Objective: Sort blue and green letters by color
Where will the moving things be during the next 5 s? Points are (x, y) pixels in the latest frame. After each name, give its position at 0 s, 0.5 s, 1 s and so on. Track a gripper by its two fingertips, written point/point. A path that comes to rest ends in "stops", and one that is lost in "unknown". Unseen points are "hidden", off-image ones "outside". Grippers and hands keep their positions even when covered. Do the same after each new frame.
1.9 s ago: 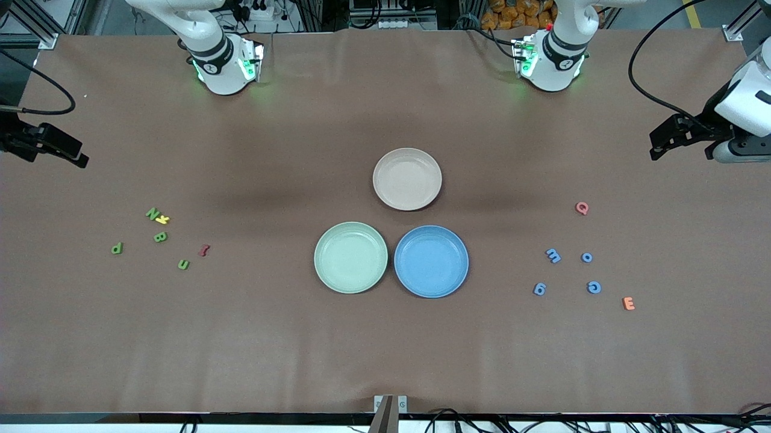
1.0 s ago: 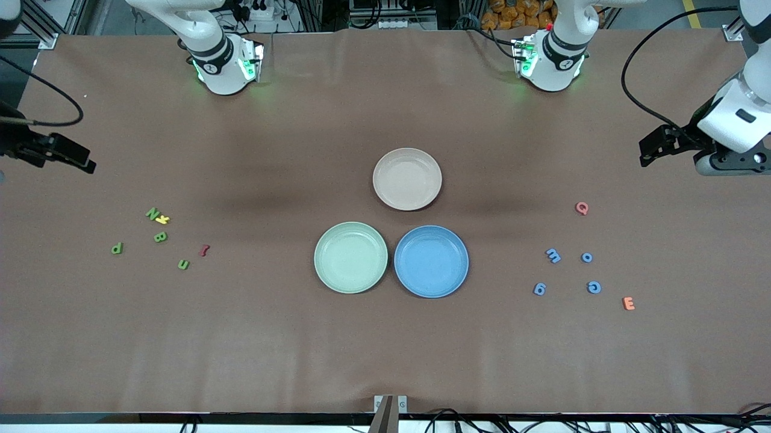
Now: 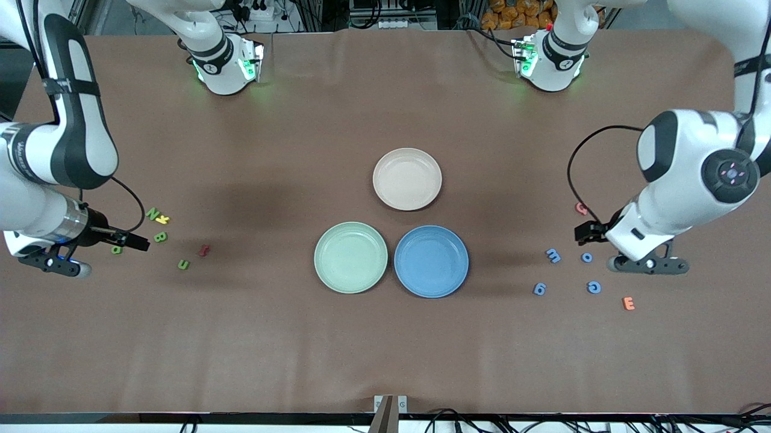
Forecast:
green letter U: (183, 265) (183, 265) (183, 265) (183, 265) (183, 265) (183, 265) (183, 265) (183, 265) (188, 262) (208, 260) (254, 256)
robot's left gripper: (576, 245)/(615, 247) (553, 266)/(589, 269) (540, 274)/(574, 276) (531, 268)/(564, 271) (537, 255)/(569, 257) (538, 251)/(569, 253) (540, 254)/(571, 255) (538, 257)/(569, 258) (540, 257)/(565, 258) (546, 259)/(557, 260) (547, 260)/(557, 261)
robot's right gripper: (115, 237)/(148, 247) (149, 247)/(175, 261) (159, 255)/(184, 269) (163, 259)/(188, 274) (166, 261)/(189, 274) (177, 264)/(188, 271) (182, 266)/(189, 269) (180, 260)/(187, 264) (186, 256)/(194, 260) (209, 254)/(215, 258) (254, 248)/(261, 253)

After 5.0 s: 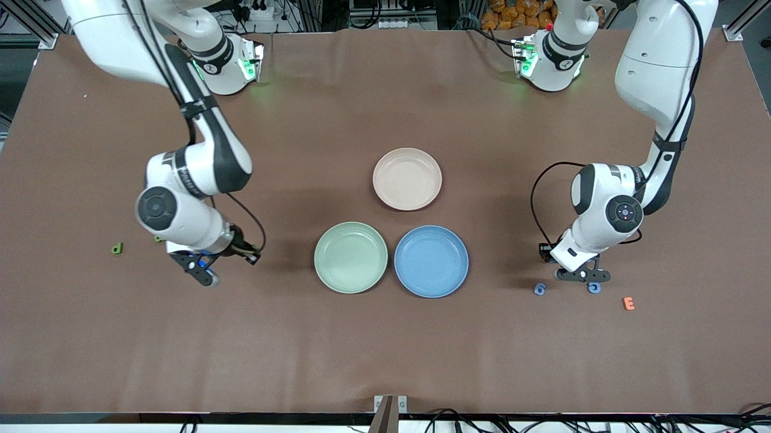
green letter U: (254, 256) (306, 257) (334, 261) (346, 262) stops
robot's left gripper: (547, 260)/(557, 261) (542, 265)/(553, 266) (522, 260)/(533, 262) (483, 246)/(495, 246) (461, 237)/(472, 236) (448, 244)/(459, 242) (441, 257)/(452, 256) (435, 261)/(458, 258) (450, 268)/(484, 262) (502, 269)/(537, 268) (545, 265)/(580, 271)
robot's right gripper: (254, 248)/(261, 253) (305, 245)/(311, 252) (335, 256)/(340, 263) (338, 254)/(349, 270) (322, 255)/(339, 280) (271, 260)/(292, 284) (222, 257)/(242, 279) (181, 250)/(201, 272) (150, 244)/(169, 264) (155, 239)/(175, 257) (152, 234)/(173, 251)

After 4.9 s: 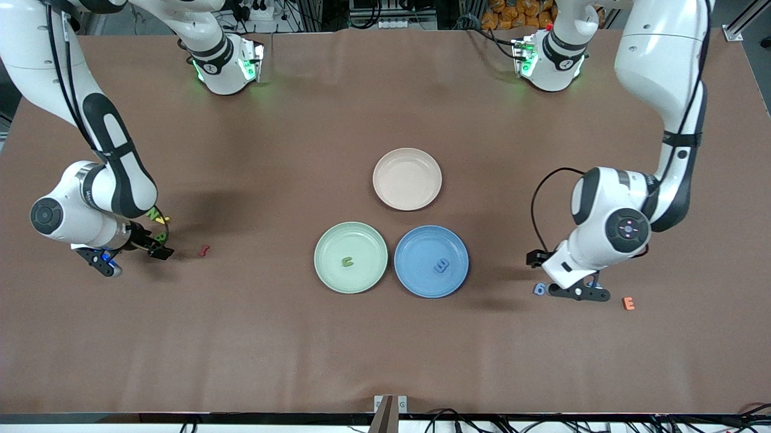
green letter B: (160, 237) (160, 237) (160, 237) (160, 237) hidden hidden hidden hidden hidden (331, 251) (331, 251)
robot's left gripper: (536, 266)/(572, 270) (571, 263)/(606, 272) (574, 265)/(609, 273) (578, 268)/(611, 273) (575, 264)/(607, 267) (575, 259)/(606, 262) (573, 256)/(604, 258) (575, 257)/(606, 259) (574, 258)/(605, 260) (575, 260)/(601, 261) (576, 261)/(598, 262)
robot's right gripper: (149, 235)/(170, 252) (158, 233)/(179, 249) (160, 230)/(181, 247) (162, 232)/(182, 247) (168, 237)/(177, 243) (169, 242)/(178, 247) (181, 246)/(190, 252) (233, 247)/(241, 255) (302, 243)/(309, 253) (332, 244)/(337, 254) (323, 241)/(335, 266)

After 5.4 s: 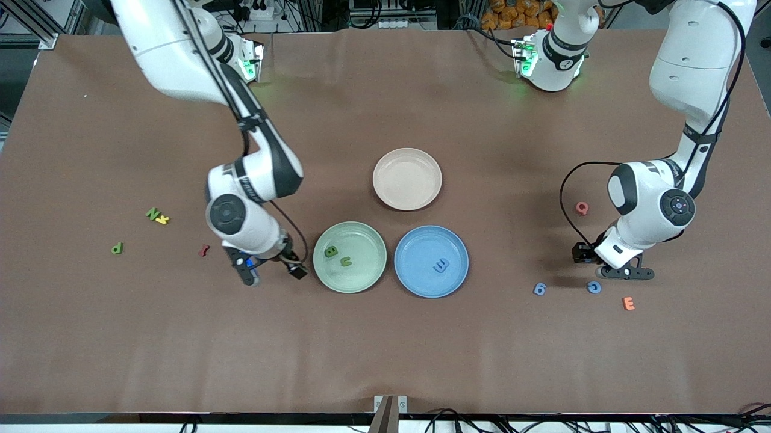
robot's left gripper: (576, 261)/(597, 262) (578, 261)/(595, 262) (579, 262)/(593, 263) (578, 263)/(587, 263) (568, 266)/(578, 267) (535, 265)/(544, 265) (498, 255)/(507, 253) (474, 245)/(483, 243) (463, 245)/(472, 242) (450, 249)/(459, 246) (447, 253)/(456, 250)
robot's right gripper: (284, 243)/(301, 269) (212, 248)/(234, 270) (171, 251)/(197, 266) (147, 247)/(177, 258) (135, 238)/(165, 246) (134, 230)/(164, 236) (111, 220)/(141, 224) (130, 215)/(159, 217) (126, 215)/(155, 213) (124, 222)/(154, 220) (137, 225)/(165, 224)

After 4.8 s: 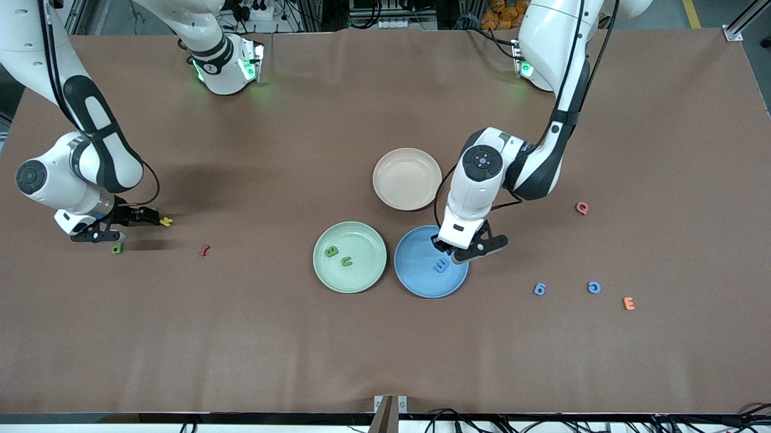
robot's left gripper: (448, 252)/(456, 249) (441, 256)/(463, 248) (445, 260)/(469, 251) (478, 267)/(503, 260) (508, 276)/(535, 271) (526, 286)/(553, 283) (529, 291)/(555, 290) stops
robot's right gripper: (129, 223)/(158, 222) (139, 222)/(166, 223) (137, 220)/(162, 224) (131, 217)/(154, 229) (147, 218)/(168, 232) (143, 207)/(164, 222) (140, 208)/(161, 223) (141, 210)/(161, 224) (146, 216)/(154, 221) (148, 215)/(155, 220) (149, 223)/(157, 228)

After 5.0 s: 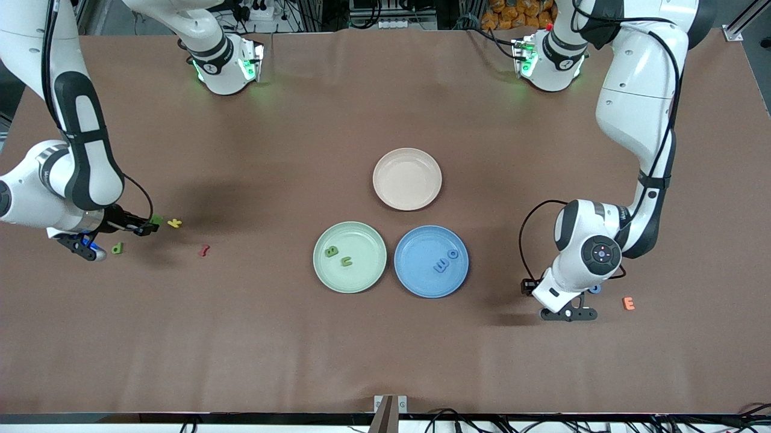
green letter N: (157, 220) (196, 233) (248, 241) (298, 249) (329, 255) (337, 257) stops
robot's left gripper: (528, 294)/(552, 293) (531, 295)/(548, 295) (533, 295)/(545, 295) (534, 295)/(544, 295) (533, 297)/(543, 296) (531, 301)/(541, 301) (512, 295)/(523, 294) (483, 280)/(493, 278) (460, 270)/(470, 267) (449, 263)/(459, 259) (445, 262)/(461, 257)
robot's right gripper: (149, 223)/(157, 228) (190, 234)/(198, 241) (241, 239)/(247, 249) (295, 247)/(300, 257) (334, 250)/(337, 260) (320, 247)/(330, 277) (281, 249)/(297, 277) (220, 243)/(243, 265) (172, 241)/(199, 255) (118, 238)/(150, 242) (97, 235)/(129, 232)

